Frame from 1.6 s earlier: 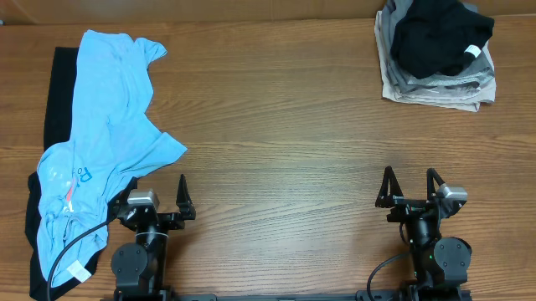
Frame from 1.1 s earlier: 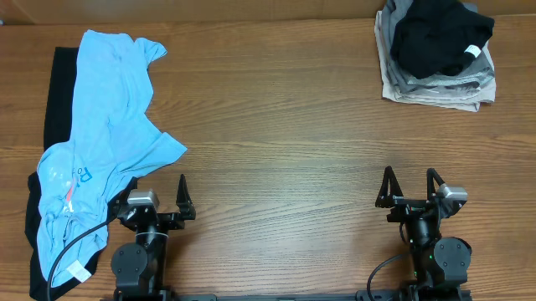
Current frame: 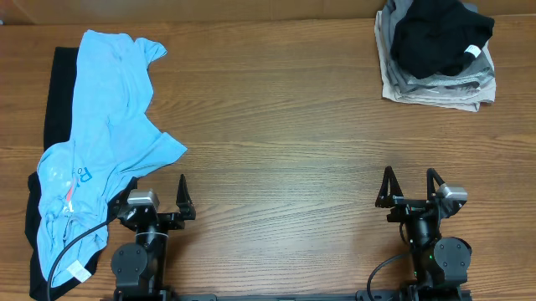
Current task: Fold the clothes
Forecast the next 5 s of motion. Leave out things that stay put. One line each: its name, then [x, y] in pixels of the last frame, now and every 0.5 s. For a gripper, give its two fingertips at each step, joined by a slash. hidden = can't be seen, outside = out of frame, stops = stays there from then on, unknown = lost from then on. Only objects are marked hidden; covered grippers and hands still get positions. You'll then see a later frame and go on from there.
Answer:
light blue t-shirt: [100, 146] [100, 146] [100, 146] [100, 146] [100, 146] [100, 146] [100, 146] [106, 141] [148, 120] [230, 85] [298, 82]
robot's left gripper: [136, 179]/[181, 176] [134, 179]/[179, 176] [130, 175]/[177, 172] [116, 149]/[167, 146] [147, 122]/[188, 119] [154, 153]/[186, 152] [160, 145]/[175, 145] [181, 143]/[181, 143] [232, 8]/[232, 8] outside outside
robot's right gripper: [388, 168]/[428, 170] [389, 168]/[429, 169] [378, 171]/[418, 166] [390, 147]/[435, 142] [360, 122]/[397, 122] [351, 129]/[384, 132] [351, 130]/[383, 134] [356, 130]/[379, 132] [352, 128]/[374, 130] [347, 128]/[371, 129] [325, 128]/[354, 128]

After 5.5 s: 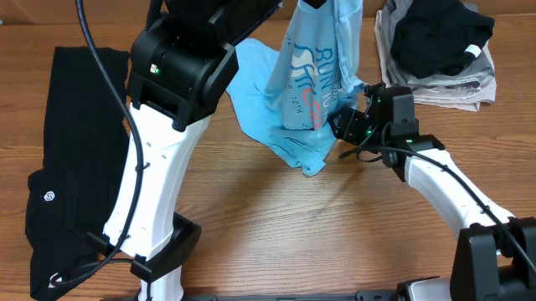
light blue t-shirt: [298, 89] [297, 89] [303, 94] [317, 100] [281, 102] [266, 121] [285, 89] [297, 37] [281, 62] [289, 77] [301, 88]
robot's left gripper: outside outside outside outside outside outside outside outside [110, 14]/[110, 14] [86, 26]/[86, 26] outside
robot's right gripper: [331, 119]/[348, 125] [342, 130]/[342, 130] [363, 128]/[363, 128] [406, 105]/[406, 105] [526, 68]/[526, 68] [511, 43]/[511, 43] outside outside [403, 47]/[403, 47] [426, 39]/[426, 39] [513, 59]/[513, 59]

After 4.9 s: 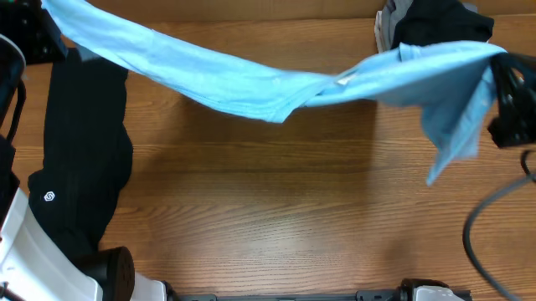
light blue t-shirt: [301, 85] [292, 118] [283, 121] [284, 29] [276, 21] [280, 53] [286, 85] [293, 125] [297, 139] stops
robot's left gripper: outside outside outside outside outside [93, 44]/[93, 44] [111, 81]/[111, 81] [138, 160]/[144, 158] [136, 162]/[179, 152] [178, 60]/[218, 66] [182, 20]/[220, 30]
robot's right gripper: [499, 58]/[499, 58] outside outside outside outside [406, 38]/[406, 38] [417, 98]/[417, 98] [414, 198]/[414, 198] [390, 190]/[426, 211] [360, 154]/[396, 169] [352, 146]/[388, 160]

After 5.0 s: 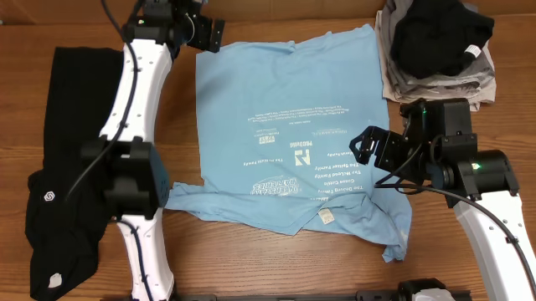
light blue t-shirt: [297, 140] [297, 140] [297, 140] [297, 140] [286, 138] [266, 134] [237, 134] [231, 134] [231, 134] [255, 128] [271, 131]
robot's left gripper: [182, 20]/[220, 31] [189, 41]/[222, 52] [191, 42]/[217, 51] [197, 55]/[216, 61] [207, 62]/[207, 62] [152, 83]/[152, 83] [104, 123]/[118, 121] [106, 83]/[135, 74] [116, 49]/[149, 41] [121, 47]/[154, 39] [122, 47]/[157, 40]
robot's right gripper: [352, 145]/[388, 158] [351, 143]/[387, 156] [353, 143]/[390, 155] [354, 141]/[390, 153] [355, 141]/[389, 152] [354, 136]/[385, 147] [345, 149]/[370, 162] [356, 165]/[365, 170] [360, 173]/[365, 176] [411, 135]/[411, 135] [399, 126]/[420, 142]

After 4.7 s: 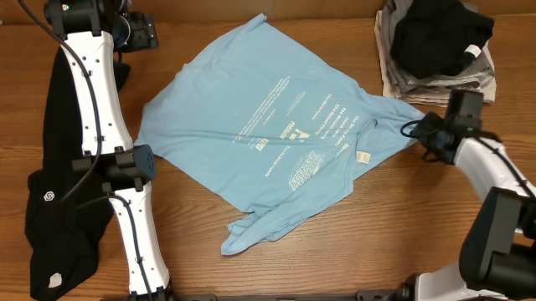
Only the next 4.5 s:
light blue t-shirt: [271, 131] [271, 131] [271, 131] [271, 131] [273, 132] [280, 137] [285, 140] stops
robot's left gripper: [121, 47]/[154, 39] [121, 47]/[158, 40] [121, 47]/[158, 40] [121, 47]/[158, 40] [121, 47]/[158, 40] [120, 50]/[159, 43] [121, 55]/[161, 49] [83, 24]/[136, 17] [99, 38]/[145, 32] [112, 51]/[153, 45]
robot's right gripper: [418, 128]/[435, 141] [366, 137]/[388, 148] [346, 150]/[363, 157] [352, 158]/[358, 160] [368, 173]/[368, 173] [404, 200]/[405, 200] [408, 215]/[419, 224] [382, 164]/[415, 186] [320, 194]/[335, 199] [332, 226]/[332, 226]

